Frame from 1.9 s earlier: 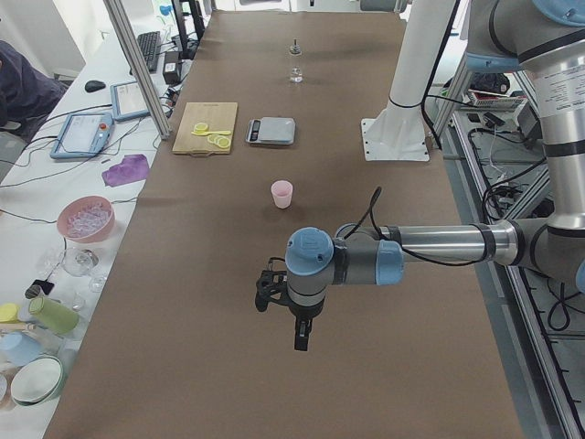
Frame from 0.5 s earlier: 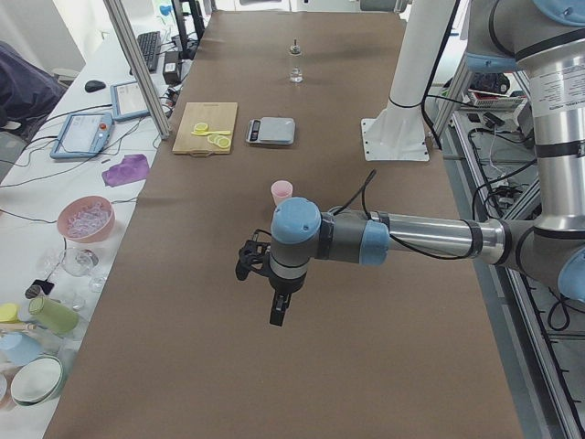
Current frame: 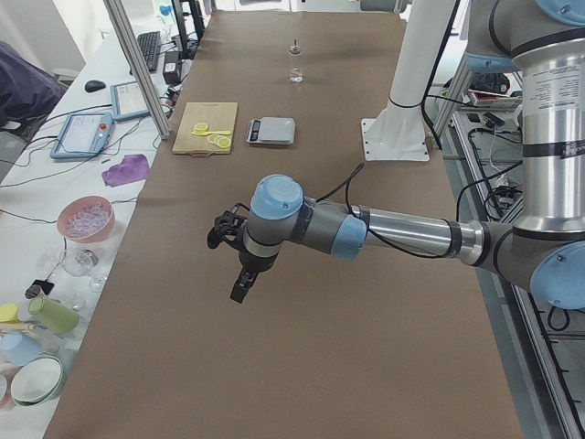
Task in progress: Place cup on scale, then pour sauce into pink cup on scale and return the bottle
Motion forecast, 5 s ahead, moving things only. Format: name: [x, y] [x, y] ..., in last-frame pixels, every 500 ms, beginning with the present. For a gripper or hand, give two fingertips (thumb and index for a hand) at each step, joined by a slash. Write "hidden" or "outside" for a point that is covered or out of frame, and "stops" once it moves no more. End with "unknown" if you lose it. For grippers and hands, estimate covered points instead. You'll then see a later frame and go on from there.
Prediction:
pink plastic cup: hidden hidden hidden hidden hidden [282, 194] [282, 194] [282, 194] [282, 194] [281, 188] [280, 182]
left gripper: [236, 302]/[238, 296] [234, 287]/[237, 281] [235, 271]/[237, 266] [251, 253]/[253, 248] [267, 234]/[268, 230] [276, 219]/[277, 215] [275, 208]/[276, 204] [276, 202]/[277, 199] [280, 201]/[280, 197] [280, 197]/[280, 192] [279, 191]/[279, 188]
hand in image (person's right) on the left: outside outside outside outside outside outside outside outside [41, 109]/[47, 114] [33, 114]/[38, 120] [25, 119]/[28, 127]
hand in image (person's left) on the right: outside outside outside outside outside outside outside outside [50, 54]/[55, 49] [58, 69]/[63, 67] [67, 86]/[71, 88]

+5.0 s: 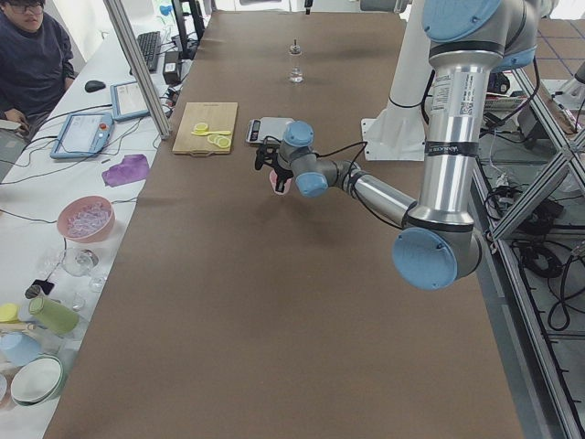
pink plastic cup: [280, 182] [278, 148] [277, 118] stops
left gripper: [279, 191]/[279, 187] [278, 154]/[278, 151] [277, 121]/[277, 118] [274, 120]/[274, 117] [271, 119]/[271, 116] [271, 119]/[271, 117] [271, 120]/[271, 117] [272, 120]/[272, 117] [273, 119]/[273, 116] [274, 118]/[274, 114] [269, 125]/[272, 118]
hand in image (person's right) on the left: [25, 119]/[28, 127] [24, 116]/[27, 126] [26, 113]/[28, 123] [42, 106]/[46, 112] [55, 101]/[60, 103] outside outside outside outside outside outside

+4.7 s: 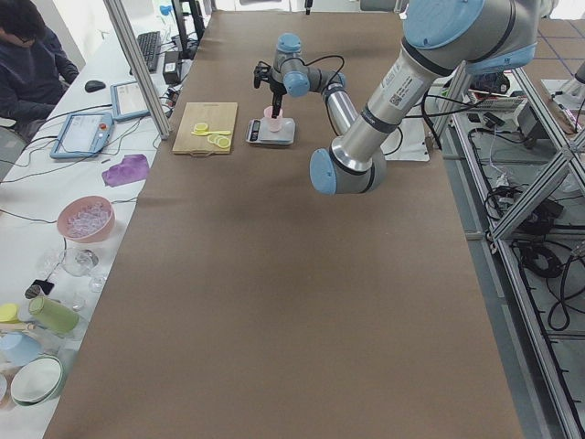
left gripper: [274, 118]/[275, 113] [264, 131]/[269, 121] [252, 150]/[262, 134] [229, 208]/[245, 186] [212, 259]/[233, 232] [220, 279]/[237, 254] [226, 295]/[240, 270] [229, 300]/[240, 275] [231, 304]/[241, 279] [233, 308]/[242, 282] [236, 309]/[245, 284]
right gripper: [307, 15]/[307, 12] [306, 15]/[306, 12] [305, 15]/[305, 12] [306, 17]/[306, 15] [307, 22]/[307, 19] [310, 37]/[310, 33] [311, 50]/[312, 44] [310, 56]/[310, 49] [309, 63]/[308, 53] [307, 68]/[305, 58] [304, 70]/[302, 60]

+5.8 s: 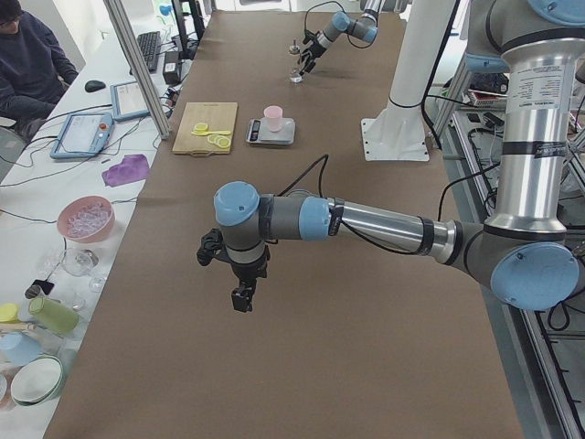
clear glass sauce bottle: [295, 64] [295, 64] [295, 64] [294, 64] [293, 64] [292, 64] [291, 63] [290, 63] [288, 58] [288, 56] [290, 53]
right gripper: [300, 75]/[298, 64] [299, 76]/[297, 65] [298, 77]/[295, 66] [295, 78]/[294, 67] [293, 78]/[292, 67] [291, 78]/[291, 67] [289, 75]/[289, 65] [288, 72]/[288, 63] [285, 67]/[285, 59] [285, 65]/[285, 57] [286, 61]/[286, 54]

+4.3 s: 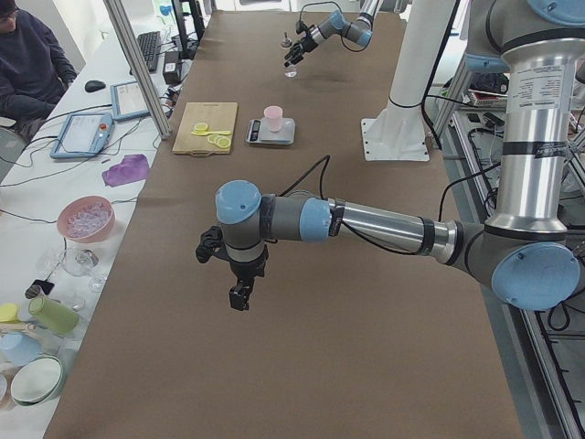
clear glass sauce bottle: [288, 58] [289, 54] [290, 53] [290, 52] [290, 52] [291, 52] [284, 57] [279, 61] [277, 65] [275, 68] [274, 70]
left gripper: [239, 309]/[247, 284] [239, 310]/[247, 286] [240, 312]/[247, 287] [241, 313]/[248, 289] [242, 315]/[250, 290] [244, 316]/[251, 292] [245, 318]/[252, 293] [247, 321]/[254, 297] [250, 325]/[256, 301] [255, 330]/[260, 306] [259, 334]/[264, 310]
right gripper: [285, 66]/[285, 59] [286, 62]/[286, 55] [286, 61]/[286, 54] [287, 61]/[286, 53] [288, 61]/[286, 53] [289, 61]/[287, 53] [281, 66]/[281, 57] [276, 72]/[277, 61] [275, 78]/[276, 67] [273, 83]/[274, 71] [272, 84]/[273, 71]
hand in image (person's right) on the left: outside outside outside outside outside [54, 99]/[58, 105] [27, 106]/[28, 113] [14, 112]/[13, 120] [19, 115]/[17, 124] stops

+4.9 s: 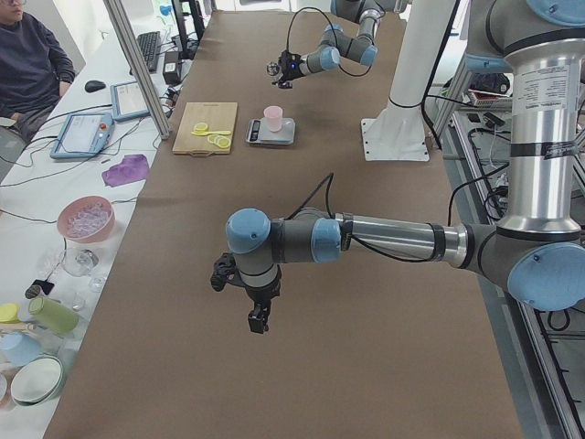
reacher stick with green handle: hidden hidden hidden hidden hidden [52, 64] [55, 80] [53, 80] [54, 73] [52, 59] [47, 47]
left gripper: [258, 333]/[263, 309] [262, 337]/[268, 314] [266, 340]/[271, 317] [268, 341]/[272, 318] [269, 344]/[273, 321] [270, 346]/[274, 323] [270, 348]/[274, 325] stops
hand in image (person's right) on the left: [21, 116]/[18, 123] [23, 112]/[23, 119] [28, 114]/[29, 121] [39, 126]/[39, 133] [44, 114]/[46, 120] [49, 102]/[54, 107] [61, 82]/[66, 89] [74, 74]/[79, 76] [34, 37]/[40, 41] [37, 59]/[44, 67] [41, 78]/[48, 89]
hand in image (person's left) on the right: [60, 91]/[64, 96] [64, 90]/[67, 92] [66, 88]/[70, 89] [67, 86]/[70, 88] [58, 71]/[62, 71] [50, 59]/[56, 59] [52, 73]/[58, 75] [51, 71]/[57, 73] [54, 63]/[62, 62] [53, 48]/[61, 45] [47, 32]/[54, 27]

